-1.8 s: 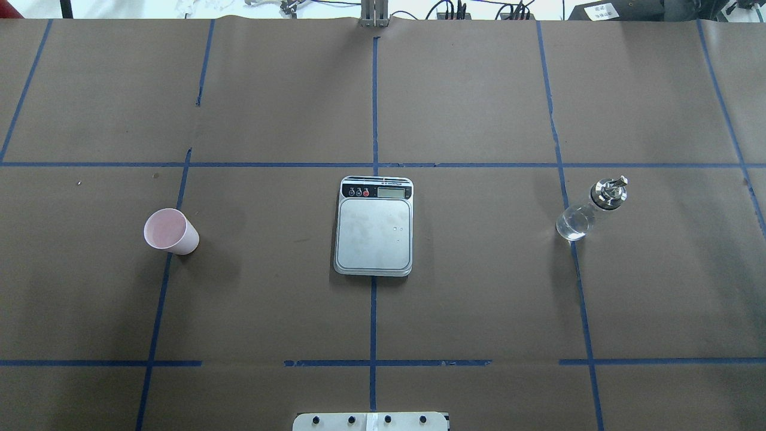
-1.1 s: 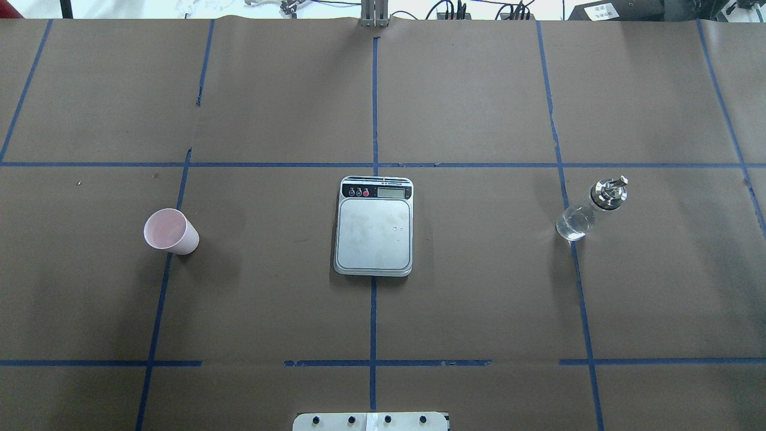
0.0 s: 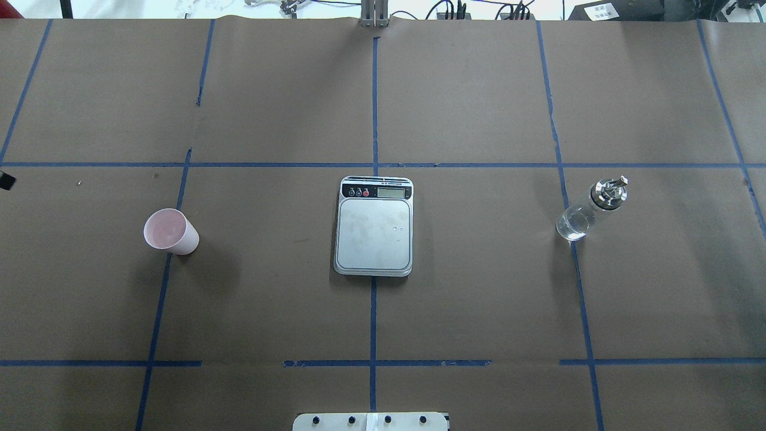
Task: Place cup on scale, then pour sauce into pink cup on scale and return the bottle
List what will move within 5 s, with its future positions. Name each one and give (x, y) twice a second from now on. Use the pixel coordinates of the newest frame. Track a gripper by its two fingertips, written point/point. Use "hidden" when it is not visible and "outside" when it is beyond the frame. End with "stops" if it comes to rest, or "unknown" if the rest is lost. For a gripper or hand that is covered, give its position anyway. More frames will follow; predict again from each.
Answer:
pink cup: (171, 231) (171, 231) (171, 231) (171, 231) (172, 232) (179, 234) (223, 209) (290, 202) (353, 208) (375, 208) (376, 210)
robot's left gripper: outside/(7, 184) (70, 203)/(112, 209) (109, 219)/(152, 226) (122, 225)/(159, 231) (134, 232)/(164, 237) (153, 233)/(156, 234) (176, 199)/(177, 199) (270, 206)/(272, 206) (342, 217)/(343, 216) (354, 216)/(355, 215) (354, 218)/(356, 218)

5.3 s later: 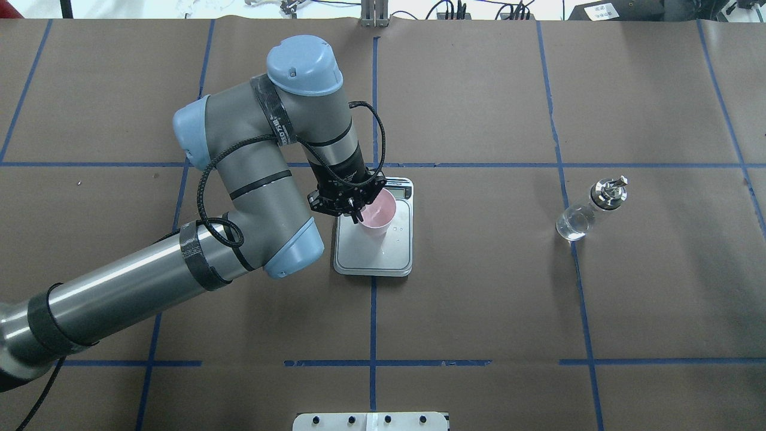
robot's left gripper: (355, 220)/(357, 219) (348, 224)/(362, 219) (322, 227)/(366, 212) (286, 210)/(336, 190) (275, 199)/(325, 178) (247, 189)/(297, 173) (234, 179)/(284, 164) (220, 169)/(270, 155) (167, 156)/(217, 153) (140, 150)/(190, 151) (138, 151)/(188, 152)
robot's right gripper: outside outside (763, 138)/outside (734, 151)/outside (681, 182)/(719, 180) (645, 200)/(686, 194) (609, 222)/(653, 215) (587, 237)/(634, 234) (579, 241)/(625, 240) (571, 233)/(617, 233) (567, 228)/(613, 228)

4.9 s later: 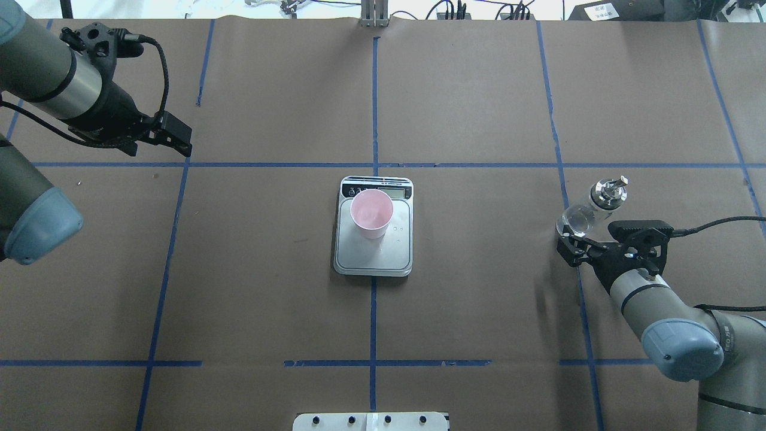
clear glass bottle with metal spout: (590, 211) (590, 211) (590, 211) (590, 211) (590, 211) (590, 211) (590, 211) (590, 211) (590, 207) (591, 196) (551, 201)
robot's right gripper: (567, 229)/(612, 228) (568, 226)/(613, 225) (565, 225)/(611, 224) (561, 223)/(606, 222) (559, 222)/(604, 221) (558, 216)/(603, 216) (560, 210)/(605, 211) (562, 206)/(604, 206) (568, 198)/(599, 198) (569, 188)/(603, 186) (547, 191)/(580, 188)

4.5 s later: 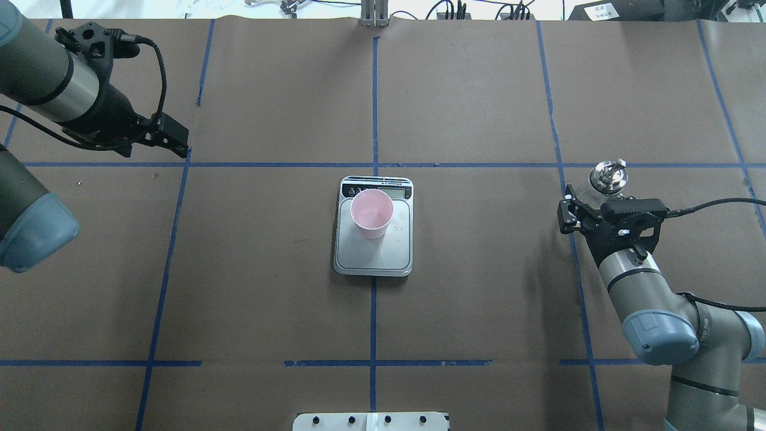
clear glass bottle with metal spout: (591, 196) (551, 201) (511, 205) (489, 209) (481, 213) (480, 212) (479, 210) (478, 204) (475, 200) (475, 199) (467, 195)
robot's left gripper: (132, 151)/(184, 153) (127, 148)/(179, 151) (69, 123)/(120, 134) (22, 113)/(75, 125) (11, 116)/(65, 127) (9, 117)/(64, 128) stops
robot's right gripper: (569, 188)/(603, 186) (547, 191)/(580, 188) (496, 206)/(531, 199) (470, 216)/(501, 202) (474, 215)/(499, 196) (475, 215)/(494, 194) (481, 211)/(496, 190) (482, 206)/(494, 183) (482, 203)/(491, 178) (481, 200)/(486, 174) (476, 198)/(478, 171)

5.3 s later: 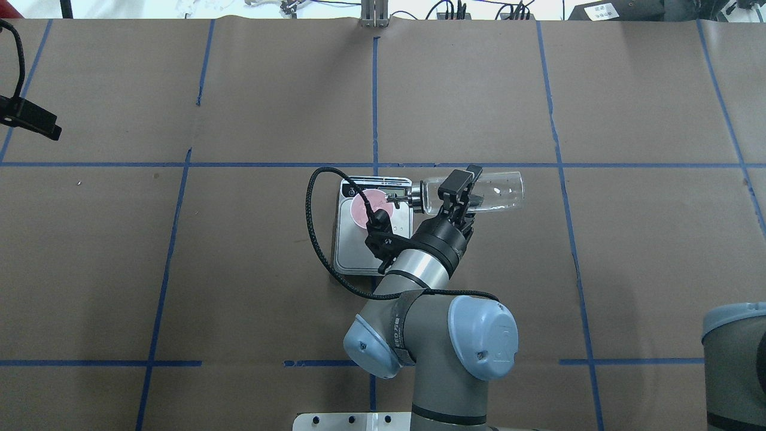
clear glass bottle with metal spout: (466, 193) (467, 189) (471, 185) (481, 186) (480, 187) (503, 191) (550, 197) (577, 202) (581, 207) stops
robot's right gripper: (478, 197)/(477, 169) (481, 194)/(477, 166) (482, 190)/(481, 162) (484, 189)/(497, 165) (473, 188)/(501, 172) (491, 191)/(527, 184) (538, 194)/(574, 195) (556, 201)/(588, 205) (559, 202)/(590, 205) (558, 202)/(593, 205) (556, 201)/(601, 205)

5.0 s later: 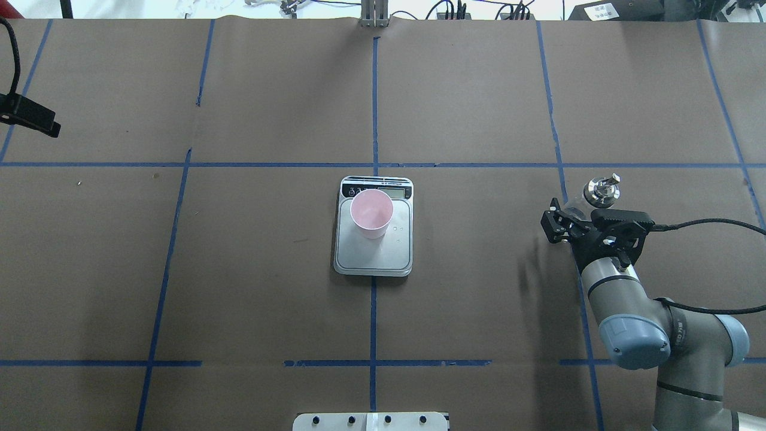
robot's left gripper: outside/(55, 131) outside/(56, 129) outside/(56, 129) outside/(56, 131) outside/(54, 133) outside/(42, 140) outside/(1, 139) outside outside outside outside
robot's right gripper: (556, 201)/(602, 205) (560, 216)/(607, 219) (579, 237)/(627, 237) (624, 264)/(671, 261) (660, 255)/(705, 250) (709, 218)/(752, 214) outside outside outside outside outside

